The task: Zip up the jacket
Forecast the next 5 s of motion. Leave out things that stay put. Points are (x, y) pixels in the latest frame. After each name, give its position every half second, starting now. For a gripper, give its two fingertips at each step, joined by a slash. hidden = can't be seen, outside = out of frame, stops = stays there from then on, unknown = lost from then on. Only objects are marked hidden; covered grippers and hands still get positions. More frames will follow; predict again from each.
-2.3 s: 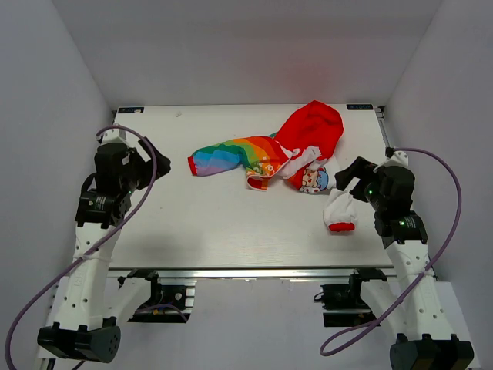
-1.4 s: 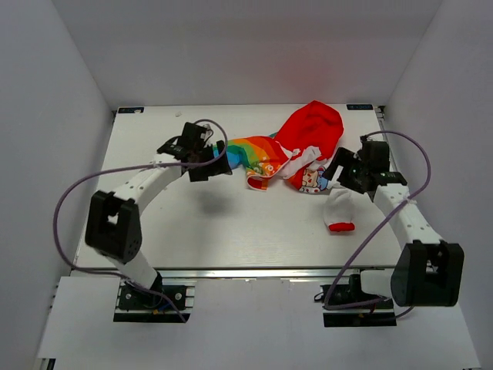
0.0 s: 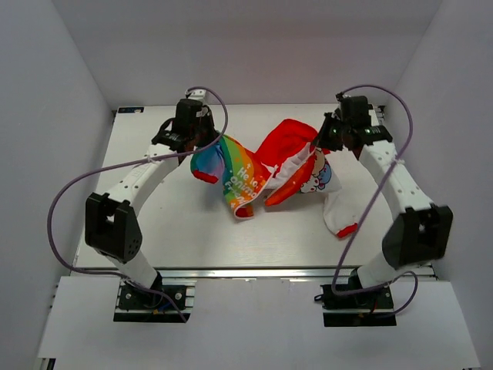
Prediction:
rainbow jacket with red hood: (274, 170) (272, 165) (272, 161) (273, 159) (274, 161) (275, 168) (276, 170) (276, 170) (277, 176) (275, 196) (271, 210)
robot's left gripper: (216, 136)/(216, 136) (207, 159)/(228, 155) (191, 182)/(214, 176) (184, 205)/(207, 196) (187, 203)/(210, 195) (190, 206)/(212, 199) (216, 223)/(240, 222) (235, 204)/(236, 204) (240, 155)/(240, 155) (200, 259)/(215, 261) (233, 187)/(258, 191)
robot's right gripper: (313, 144)/(313, 144) (294, 147)/(313, 151) (266, 189)/(287, 183) (257, 191)/(268, 184) (269, 179)/(269, 179) (293, 236)/(293, 236) (295, 213)/(295, 213) (299, 202)/(299, 202) (318, 138)/(318, 138) (306, 254)/(311, 253) (299, 193)/(322, 193)

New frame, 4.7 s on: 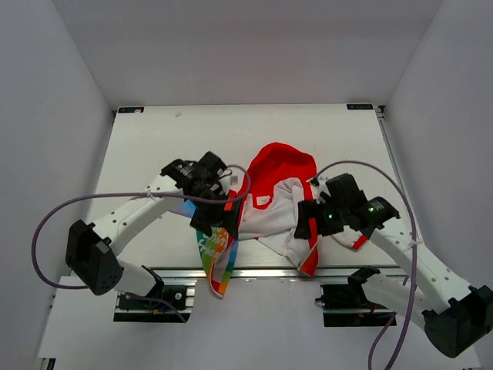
rainbow jacket with red hood: (271, 210) (271, 210) (271, 211) (274, 198) (281, 168) (285, 171) (277, 201) (267, 184) (267, 180) (267, 179) (263, 173)
robot's left gripper: (213, 235)/(237, 238) (240, 178)/(263, 183) (225, 196)/(248, 200) (231, 206)/(238, 207) (242, 165)/(242, 165) (207, 132)/(207, 132) (226, 114)/(226, 114) (213, 161)/(232, 157) (209, 152)/(232, 148) (218, 203)/(238, 197) (212, 186)/(232, 178)
robot's right gripper: (295, 236)/(315, 232) (301, 179)/(324, 181) (289, 185)/(309, 186) (293, 184)/(300, 185) (314, 148)/(314, 148) (373, 123)/(373, 123) (349, 112)/(349, 112) (287, 151)/(307, 150) (315, 170)/(337, 174) (335, 204)/(356, 213) (329, 212)/(342, 217)

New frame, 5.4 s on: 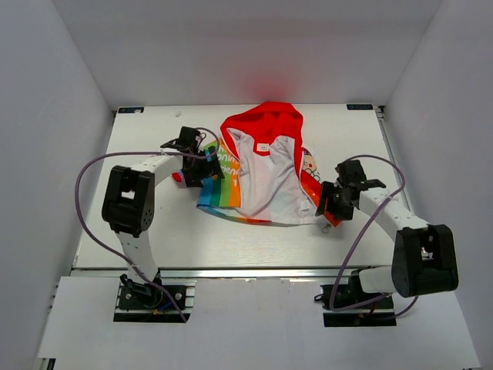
robot's left gripper: (203, 185)/(223, 177) (195, 175)/(216, 167) (193, 181)/(214, 173) (191, 188)/(213, 180) (190, 195)/(211, 186) (189, 196)/(211, 188) (189, 196)/(211, 187) (190, 199)/(212, 191) (192, 202)/(213, 194) (195, 206)/(216, 198) (196, 206)/(217, 198)
robot's right gripper: (316, 214)/(332, 218) (318, 220)/(333, 222) (326, 224)/(326, 224) (308, 202)/(308, 202) (317, 225)/(331, 225) (325, 224)/(325, 224) (314, 201)/(314, 201) (306, 213)/(307, 213) (328, 221)/(337, 223) (321, 219)/(329, 220) (303, 228)/(310, 228)

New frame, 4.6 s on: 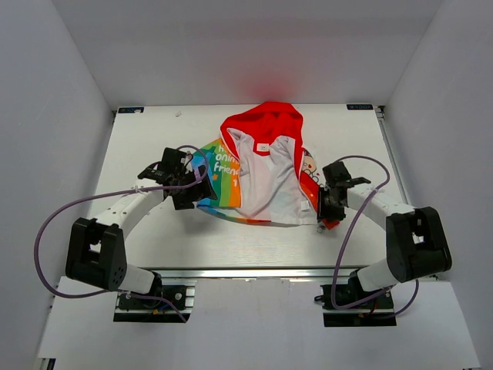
robot's left gripper: (195, 206)/(216, 198) (196, 206)/(217, 198) (195, 205)/(216, 197) (195, 205)/(216, 197) (194, 205)/(216, 197) (192, 206)/(213, 198) (199, 200)/(221, 194) (218, 196)/(240, 195) (216, 200)/(237, 201) (220, 204)/(233, 205) (221, 200)/(221, 200)
robot's right gripper: (319, 220)/(327, 221) (294, 231)/(300, 231) (285, 230)/(295, 228) (292, 231)/(302, 230) (292, 238)/(301, 236) (294, 238)/(295, 238) (293, 224)/(293, 224) (301, 211)/(301, 211) (303, 215)/(303, 215) (305, 218)/(305, 218) (312, 226)/(312, 226)

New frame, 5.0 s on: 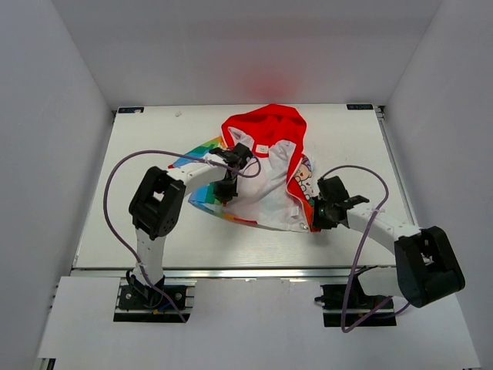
robot's left gripper: (222, 201)/(222, 201) (205, 188)/(206, 188) (197, 184)/(197, 184) (213, 185)/(213, 185) (233, 175)/(233, 175) (246, 168)/(246, 168) (259, 178)/(259, 178) (260, 191)/(260, 191) (253, 177)/(253, 177) (255, 179)/(255, 179) (254, 170)/(254, 170)
robot's right gripper: (312, 226)/(312, 226) (312, 221)/(312, 221) (314, 219)/(314, 219) (300, 210)/(300, 210) (273, 194)/(273, 194) (258, 176)/(258, 176) (261, 157)/(261, 157) (282, 150)/(282, 150) (276, 183)/(276, 183) (278, 193)/(278, 193) (276, 189)/(276, 189)

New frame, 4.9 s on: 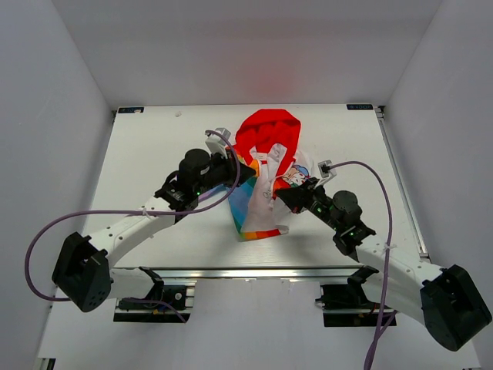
robot's left gripper: (255, 171)/(255, 171) (254, 168)/(254, 168) (255, 167)/(255, 167) (255, 168)/(255, 168) (256, 171)/(256, 171) (255, 175)/(255, 175) (256, 183)/(256, 183) (262, 194)/(262, 194) (261, 197)/(261, 197) (260, 195)/(260, 195) (257, 192)/(257, 192)
robot's right gripper: (276, 189)/(276, 189) (272, 179)/(272, 179) (270, 173)/(270, 173) (270, 172)/(270, 172) (270, 169)/(270, 169) (265, 168)/(265, 168) (266, 171)/(266, 171) (269, 176)/(269, 176) (269, 183)/(269, 183) (272, 184)/(285, 183) (263, 207)/(277, 189)

